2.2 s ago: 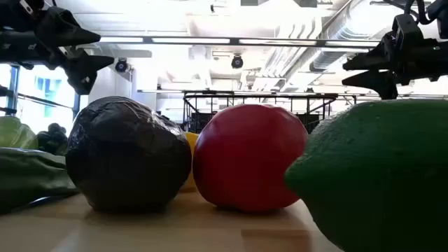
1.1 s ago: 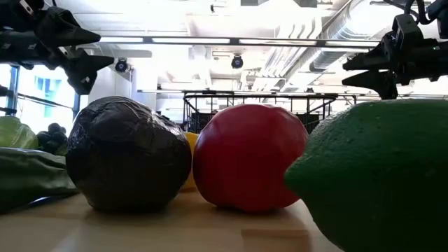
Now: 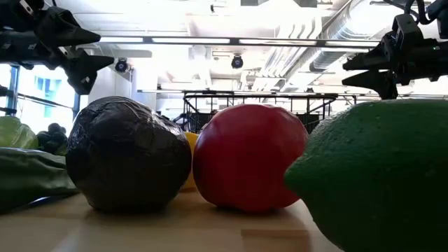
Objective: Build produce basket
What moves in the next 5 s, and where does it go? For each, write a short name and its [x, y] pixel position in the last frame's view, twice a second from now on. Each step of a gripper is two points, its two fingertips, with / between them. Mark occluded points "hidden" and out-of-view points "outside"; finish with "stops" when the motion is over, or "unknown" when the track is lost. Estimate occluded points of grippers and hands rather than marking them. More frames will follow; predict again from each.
robot's left gripper: [119, 62]/[108, 43] [121, 65]/[113, 46] [123, 54]/[117, 30] [123, 51]/[117, 27] [124, 54]/[120, 32] stops
robot's right gripper: [342, 69]/[342, 82] [342, 69]/[342, 82] [342, 68]/[342, 81] [342, 62]/[342, 77] [367, 37]/[364, 60] [400, 30]/[397, 56] outside/[440, 75] outside outside outside outside

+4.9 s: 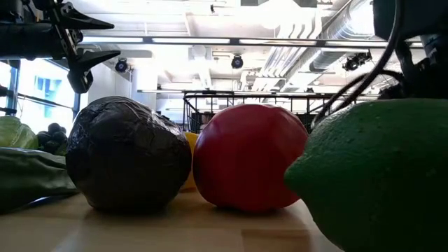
dark purple eggplant: hidden hidden [384, 54] [295, 44] [266, 50] [267, 60] hidden hidden hidden hidden hidden
robot's left gripper: [124, 53]/[119, 30] [122, 38]/[116, 16] [123, 24]/[119, 5] [125, 27]/[125, 14] [121, 50]/[127, 40] [121, 63]/[136, 52] [117, 81]/[134, 73] [128, 91]/[133, 87] [132, 115]/[125, 115] [125, 137]/[114, 139] [122, 151]/[110, 154]
robot's right gripper: outside outside [361, 53]/[365, 66] [276, 42]/[280, 53] [258, 54]/[262, 60] [262, 67]/[265, 71] stops

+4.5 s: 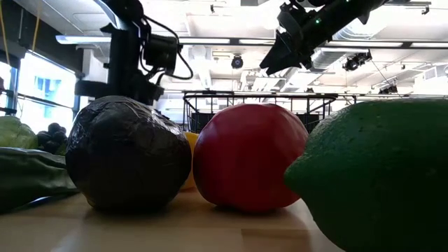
small green cucumber: hidden hidden hidden hidden [166, 64] [210, 54] [226, 69] hidden hidden hidden hidden
robot's left gripper: [125, 137]/[114, 139] [122, 151]/[110, 154] [113, 152]/[107, 153] [135, 107]/[133, 108] [182, 42]/[184, 41] [220, 48]/[224, 44] [234, 62]/[239, 57] [232, 48]/[240, 39] [233, 32]/[240, 24] [232, 30]/[237, 21] [232, 28]/[238, 20]
robot's right gripper: [261, 67]/[267, 73] [261, 67]/[267, 73] [261, 66]/[267, 72] [276, 51]/[281, 61] [293, 39]/[299, 57] [318, 24]/[324, 48] outside/[391, 33] outside outside outside outside

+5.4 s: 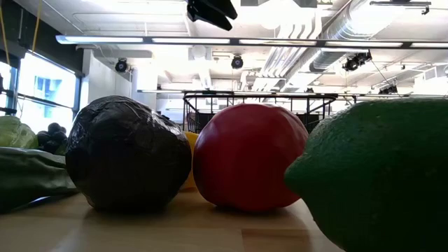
robot's left gripper: [231, 29]/[238, 20] [226, 34]/[232, 26] [212, 44]/[214, 37] [200, 50]/[200, 42] [192, 50]/[196, 36] [167, 49]/[173, 34] [132, 59]/[140, 47] [94, 85]/[94, 85] [78, 102]/[76, 99] [77, 118]/[73, 114] [82, 138]/[74, 135]
robot's right gripper: outside outside outside [420, 70]/[436, 85] [306, 54]/[314, 69] [271, 60]/[277, 68] [270, 76]/[276, 81] stops

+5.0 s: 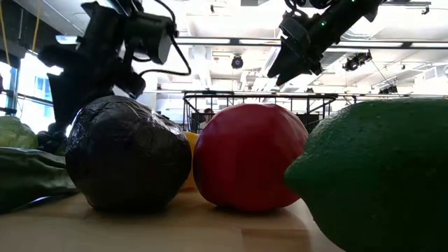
dark grape bunch: [58, 144] [60, 145] [73, 142] [99, 127] [126, 89] [181, 43] [207, 52] [221, 68] [225, 83] hidden hidden
robot's left gripper: [82, 138]/[74, 135] [85, 155]/[77, 155] [98, 137]/[98, 137] [110, 109]/[109, 109] [132, 74]/[132, 74] [182, 27]/[182, 27] [206, 38]/[206, 38] [222, 55]/[222, 55] [222, 74]/[225, 71] [224, 70]/[230, 63] [221, 61]/[227, 53]
robot's right gripper: [269, 77]/[276, 84] [269, 77]/[276, 84] [268, 72]/[276, 80] [265, 55]/[273, 64] [266, 55]/[276, 65] [267, 50]/[280, 62] [279, 46]/[295, 63] [311, 76]/[331, 83] [325, 96]/[342, 97] [333, 104]/[344, 105] [340, 107]/[343, 107]

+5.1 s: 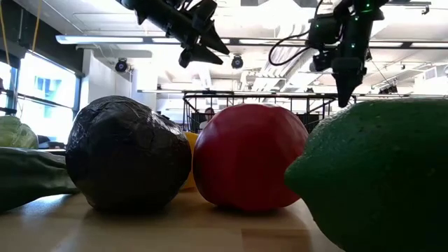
black wire basket: [260, 127] [260, 127] [260, 127] [263, 127] [270, 129] stops
robot's left gripper: [221, 62]/[227, 54] [219, 58]/[225, 51] [210, 42]/[215, 36] [207, 43]/[212, 38] [206, 44]/[211, 39] [204, 45]/[210, 41] [203, 46]/[209, 43] [197, 51]/[203, 49] [194, 54]/[200, 52] [191, 59]/[197, 57] [191, 59]/[197, 57]
robot's right gripper: [341, 106]/[342, 108] [347, 115]/[340, 116] [349, 129]/[339, 130] [349, 146]/[341, 146] [351, 147]/[346, 147] [357, 141]/[357, 141] [355, 118]/[355, 118] [348, 94]/[348, 94] [311, 62]/[311, 62] [292, 72]/[293, 73] [295, 66]/[301, 72]

